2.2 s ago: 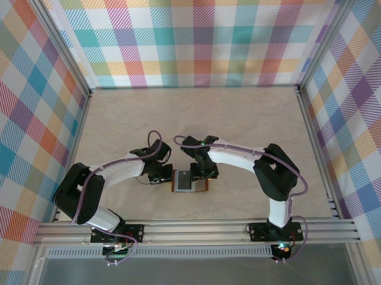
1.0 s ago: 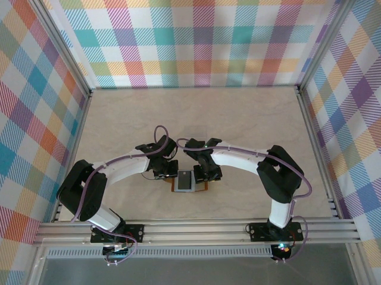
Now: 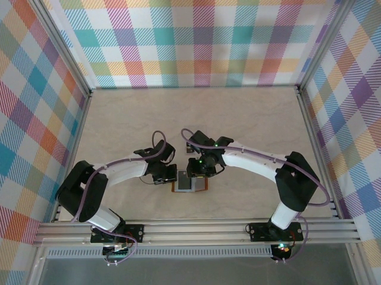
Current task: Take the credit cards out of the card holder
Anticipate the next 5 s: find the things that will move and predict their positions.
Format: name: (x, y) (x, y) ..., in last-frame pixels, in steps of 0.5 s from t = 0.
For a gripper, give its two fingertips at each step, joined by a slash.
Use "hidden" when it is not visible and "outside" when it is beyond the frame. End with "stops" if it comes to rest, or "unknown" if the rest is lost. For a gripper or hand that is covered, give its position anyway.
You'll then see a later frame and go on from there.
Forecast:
robot's left gripper: (174, 180)/(174, 180) (177, 179)/(177, 179) (177, 180)/(178, 180) (176, 180)/(177, 180) (171, 182)/(172, 182) (176, 174)/(176, 174) (179, 179)/(180, 179) (179, 179)/(180, 179) (178, 180)/(179, 180) (184, 180)/(185, 180) (183, 181)/(184, 181)
robot's right gripper: (191, 175)/(196, 175) (186, 179)/(191, 179) (186, 180)/(191, 180) (187, 180)/(191, 181) (190, 182)/(196, 183) stops

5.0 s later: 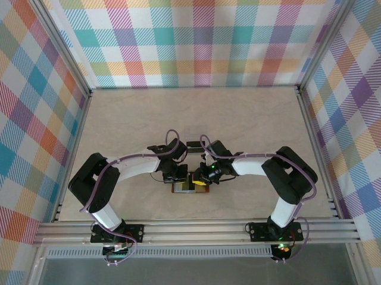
black credit card: (189, 180) (192, 177) (196, 174) (199, 162) (196, 146) (195, 142) (195, 143) stops
robot's left gripper: (183, 181)/(184, 181) (183, 181)/(183, 181) (181, 180)/(182, 180) (175, 172)/(176, 171) (166, 174)/(168, 174) (165, 173)/(167, 172) (164, 174)/(167, 173) (165, 174)/(167, 173) (167, 175)/(168, 174) (172, 175)/(173, 174) (171, 179)/(171, 179)
robot's right gripper: (192, 181)/(194, 182) (194, 181)/(195, 181) (202, 179)/(202, 179) (203, 162)/(203, 162) (202, 146)/(203, 145) (200, 138)/(200, 138) (199, 142)/(199, 141) (199, 140)/(199, 137) (197, 139)/(198, 133) (192, 136)/(196, 135) (183, 169)/(187, 169)

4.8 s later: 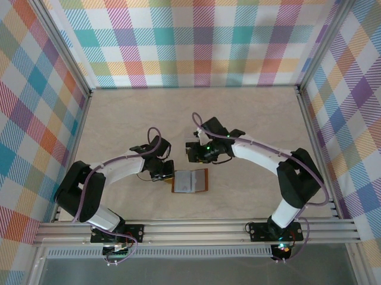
robot's right gripper: (188, 160)/(192, 161) (178, 176)/(182, 177) (178, 179)/(183, 180) (176, 183)/(181, 183) (181, 183)/(190, 183) (192, 184)/(204, 182) (197, 182)/(210, 181) (200, 184)/(211, 183) (192, 179)/(200, 178) (189, 178)/(192, 178) (188, 180)/(190, 181)

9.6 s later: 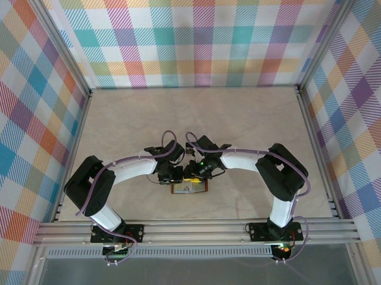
white patterned credit card: (186, 182) (186, 182) (187, 182) (187, 181) (192, 180) (198, 172) (198, 156) (198, 141) (197, 135) stops
robot's left gripper: (177, 182)/(179, 182) (178, 180)/(179, 180) (179, 181)/(180, 181) (179, 181)/(180, 181) (179, 181)/(180, 181) (176, 176)/(178, 176) (170, 177)/(173, 177) (165, 178)/(168, 177) stops
robot's right gripper: (185, 178)/(191, 180) (188, 178)/(193, 179) (189, 180)/(193, 181) (190, 179)/(191, 180) (196, 178)/(196, 178) (201, 171)/(201, 171) (201, 155)/(202, 155) (199, 137)/(199, 136) (197, 133)/(197, 132) (197, 138)/(197, 135) (197, 133)/(197, 129)

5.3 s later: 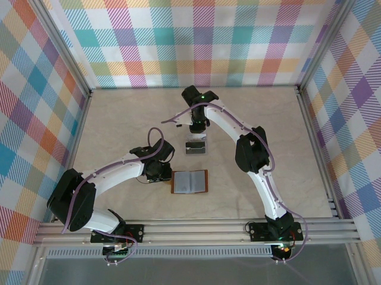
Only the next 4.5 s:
robot's left gripper: (164, 178)/(167, 177) (164, 178)/(167, 177) (167, 175)/(169, 174) (171, 177)/(172, 177) (171, 181)/(171, 181) stops
robot's right gripper: (196, 130)/(196, 125) (196, 133)/(196, 128) (193, 127)/(196, 122) (189, 148)/(191, 148) (183, 168)/(185, 169) (179, 180)/(180, 180) (177, 182)/(180, 183) (181, 181)/(189, 181) (189, 182)/(199, 181) (194, 180)/(204, 178)

